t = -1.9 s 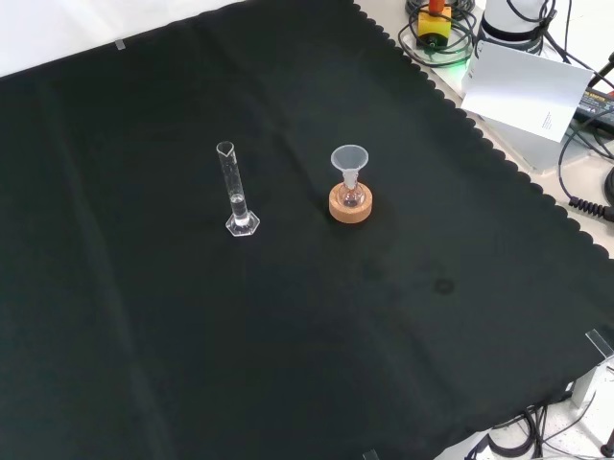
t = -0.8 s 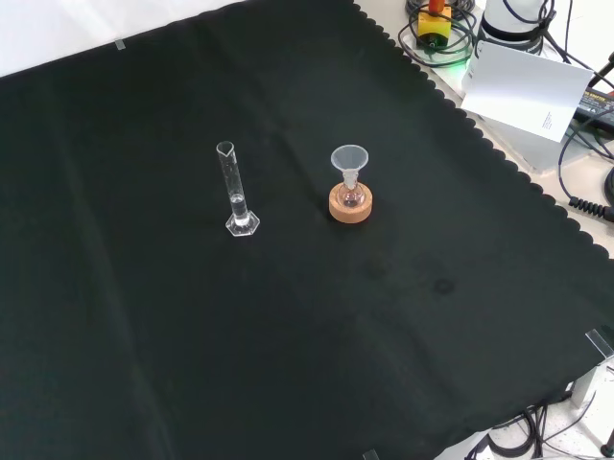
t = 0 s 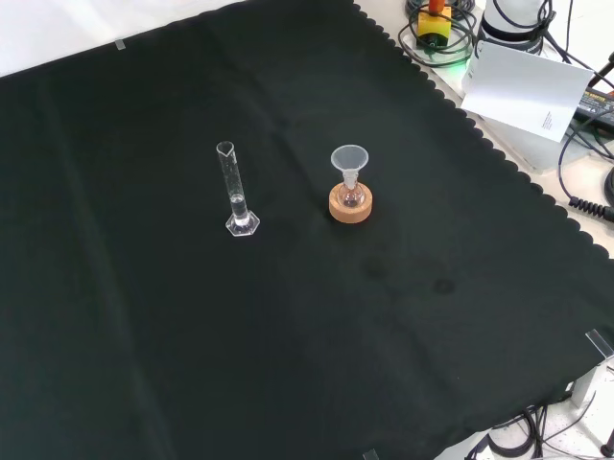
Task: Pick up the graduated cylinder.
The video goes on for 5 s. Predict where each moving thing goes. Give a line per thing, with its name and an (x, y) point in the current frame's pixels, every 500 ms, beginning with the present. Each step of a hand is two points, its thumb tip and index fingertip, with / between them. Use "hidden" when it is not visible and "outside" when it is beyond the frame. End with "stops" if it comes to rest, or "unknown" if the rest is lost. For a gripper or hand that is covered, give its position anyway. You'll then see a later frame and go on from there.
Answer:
white and black robot hand: outside (239, 13)/(186, 4) (224, 47)/(168, 39) (232, 76)/(175, 68) (240, 105)/(182, 96) (250, 125)/(193, 116) (260, 144)/(204, 136) (270, 163)/(215, 156) (261, 167)/(207, 163) (259, 170)/(204, 167) (257, 175)/(201, 174)

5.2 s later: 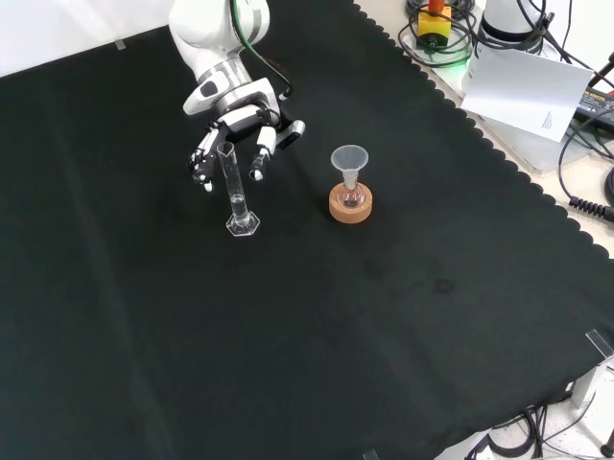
clear graduated cylinder: (235, 191) (235, 191) (235, 191) (235, 191) (235, 191) (234, 190) (232, 188) (233, 184) (236, 168) (241, 148) (259, 112)
white and black robot hand: (256, 177)/(200, 177) (255, 182)/(201, 184) (255, 184)/(205, 187) (254, 186)/(207, 190) (253, 189)/(208, 192) (248, 190)/(208, 193) (243, 188)/(210, 192) (242, 186)/(216, 190) (246, 173)/(222, 176) (250, 153)/(228, 156) (268, 119)/(244, 117)

